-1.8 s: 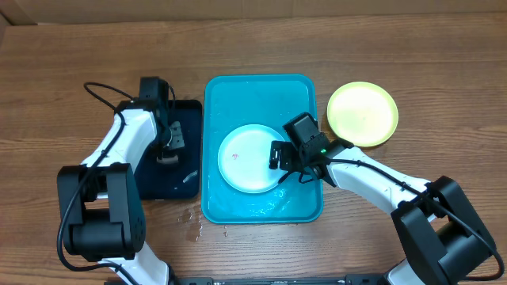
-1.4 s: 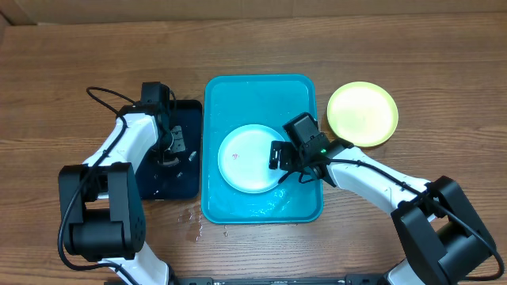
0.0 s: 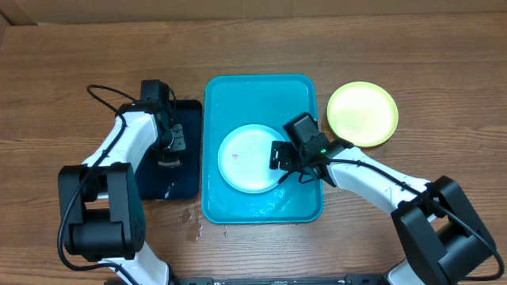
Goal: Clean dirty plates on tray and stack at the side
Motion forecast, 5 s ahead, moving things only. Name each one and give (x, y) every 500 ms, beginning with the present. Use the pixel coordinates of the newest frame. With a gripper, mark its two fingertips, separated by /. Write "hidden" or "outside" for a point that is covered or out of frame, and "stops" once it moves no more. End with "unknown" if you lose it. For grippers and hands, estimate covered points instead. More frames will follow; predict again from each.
light blue plate: (252, 158) (252, 158) (252, 158) (245, 159) (243, 159) stops
green sponge: (169, 154) (172, 154) (166, 129) (200, 133) (226, 145) (228, 150) (227, 154) (225, 156) (224, 157) (241, 160) (239, 153)
robot's left gripper: (166, 151)/(172, 150) (169, 152)/(170, 152) (163, 126)/(163, 126) (201, 129)/(201, 129) (230, 145)/(230, 145) (228, 149)/(228, 149) (228, 154)/(228, 154) (224, 157)/(224, 157) (224, 157)/(224, 157) (247, 162)/(247, 162) (243, 141)/(244, 141)
robot's right gripper: (274, 159)/(307, 162) (275, 159)/(305, 162) (283, 162)/(295, 164) (281, 166)/(282, 166) (277, 167)/(282, 167) (275, 166)/(283, 168) (276, 163)/(282, 164) stops

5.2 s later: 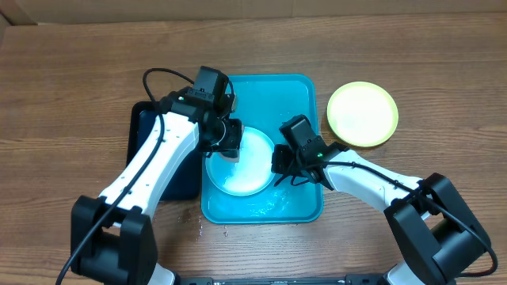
green sponge: (231, 147) (226, 161) (252, 161) (242, 148) (230, 160) (232, 167) (250, 163) (238, 151) (222, 160) (219, 148) (205, 149)
robot's left gripper: (231, 144)/(232, 144) (228, 161)/(228, 161) (255, 162)/(255, 162) (239, 148)/(239, 148) (224, 156)/(224, 156) (229, 168)/(229, 168) (257, 166)/(258, 166) (234, 149)/(234, 149) (228, 163)/(228, 163) (252, 163)/(252, 163) (186, 142)/(186, 142)

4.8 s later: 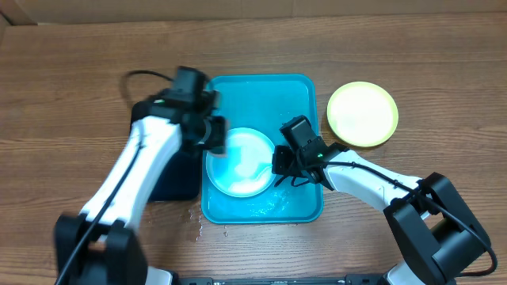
light blue plate: (240, 162) (240, 162) (240, 162) (240, 162) (241, 161) (241, 159) (215, 136) (185, 134) (161, 100) (148, 80) (144, 74)
green sponge: (217, 141) (187, 161) (181, 167) stops
robot's left gripper: (217, 140)/(217, 140) (177, 156)/(178, 156) (172, 170)/(188, 167) (166, 145)/(185, 141) (131, 143)/(178, 134) (128, 147)/(176, 137) (136, 143)/(182, 133) (158, 150)/(199, 140) (129, 179)/(175, 166) (122, 189)/(170, 176) (122, 189)/(170, 176)
robot's right gripper: (278, 165)/(278, 165) (277, 166)/(279, 166) (277, 166)/(279, 166) (271, 162)/(284, 164) (278, 159)/(281, 160) (279, 160)/(279, 160) (257, 127)/(257, 127) (221, 130)/(221, 130) (206, 94)/(206, 94) (193, 68)/(194, 68) (192, 67)/(192, 67)

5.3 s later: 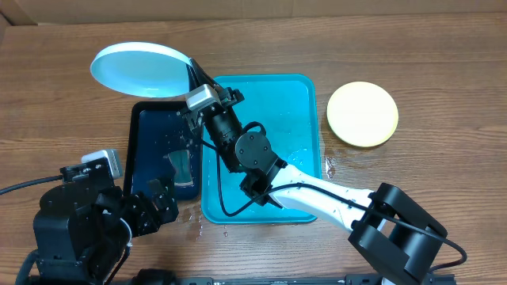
light blue plate: (142, 70) (168, 80) (194, 91) (238, 100) (356, 104) (364, 118) (364, 117) (362, 108) (359, 110) (358, 111) (356, 117)
robot's right gripper: (193, 62)/(193, 62) (202, 66)/(202, 66) (222, 114)/(222, 114) (291, 94)/(291, 94) (391, 123)/(391, 123) (394, 142)/(396, 143) (377, 132)/(397, 149) (365, 118)/(392, 131) (362, 118)/(389, 130) (356, 128)/(359, 129) (338, 143)/(340, 143)

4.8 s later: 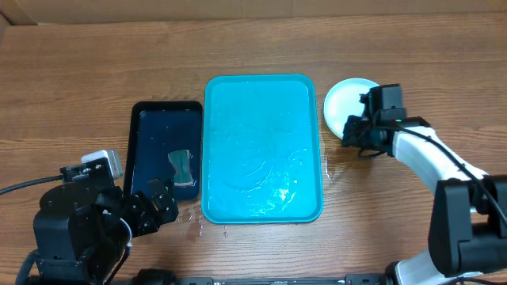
light blue plate: (358, 111) (353, 126) stops
yellow plate: (358, 112) (353, 128) stops
robot's right gripper: (347, 137)/(350, 137) (334, 149)/(336, 149) (323, 116)/(358, 115) (324, 117)/(360, 115) (324, 117)/(360, 115) (324, 118)/(360, 115) (324, 118)/(360, 115) (324, 118)/(360, 115) (327, 117)/(363, 114) (345, 78)/(391, 68) (399, 132)/(469, 109)

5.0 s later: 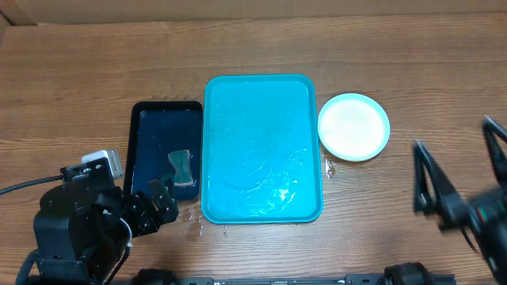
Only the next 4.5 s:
robot's right gripper: (399, 132)/(469, 109) (413, 151)/(487, 131) (415, 156)/(489, 142) (390, 162)/(456, 145) (368, 157)/(417, 144) (366, 162)/(409, 157) stops

